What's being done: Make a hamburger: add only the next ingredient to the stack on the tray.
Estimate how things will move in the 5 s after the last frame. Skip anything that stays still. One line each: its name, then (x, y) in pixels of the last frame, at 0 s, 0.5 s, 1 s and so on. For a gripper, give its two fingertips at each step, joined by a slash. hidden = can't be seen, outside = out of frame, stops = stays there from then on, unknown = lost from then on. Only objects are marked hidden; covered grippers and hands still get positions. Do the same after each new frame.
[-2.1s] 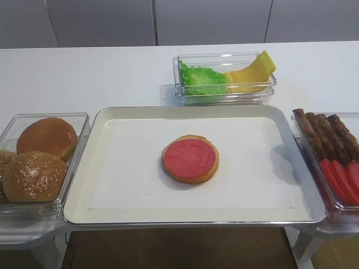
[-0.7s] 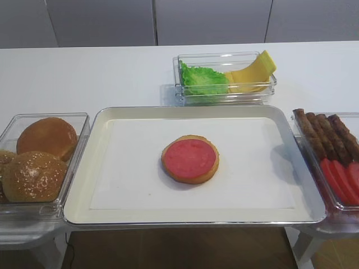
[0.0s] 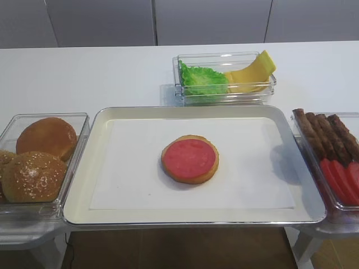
brown meat patty: (310, 136) (310, 136) (310, 136) (310, 136) (311, 136) (312, 135) (312, 115) (272, 105) (224, 109) (210, 126) (206, 134)
robot's right gripper: outside outside (303, 72)/(333, 71) (288, 118)/(313, 113) (292, 125)/(309, 121) (297, 124)/(307, 121) (302, 103)/(312, 101) (283, 54)/(294, 51) (203, 98)/(212, 94) (187, 119)/(196, 114) (190, 121)/(198, 116)

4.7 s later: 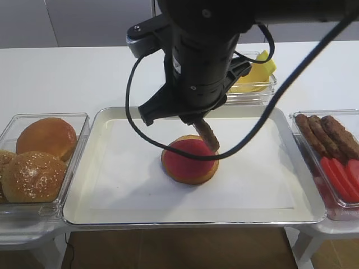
brown meat patty: (205, 132) (207, 135) (207, 137) (204, 139) (193, 147) (186, 154) stops
robot's right gripper: (187, 118)/(195, 113) (190, 121)/(198, 116) (189, 125)/(197, 120) (185, 128)/(197, 120) (173, 139)/(200, 124) (183, 136)/(215, 121) (276, 92)/(310, 87) outside outside outside outside

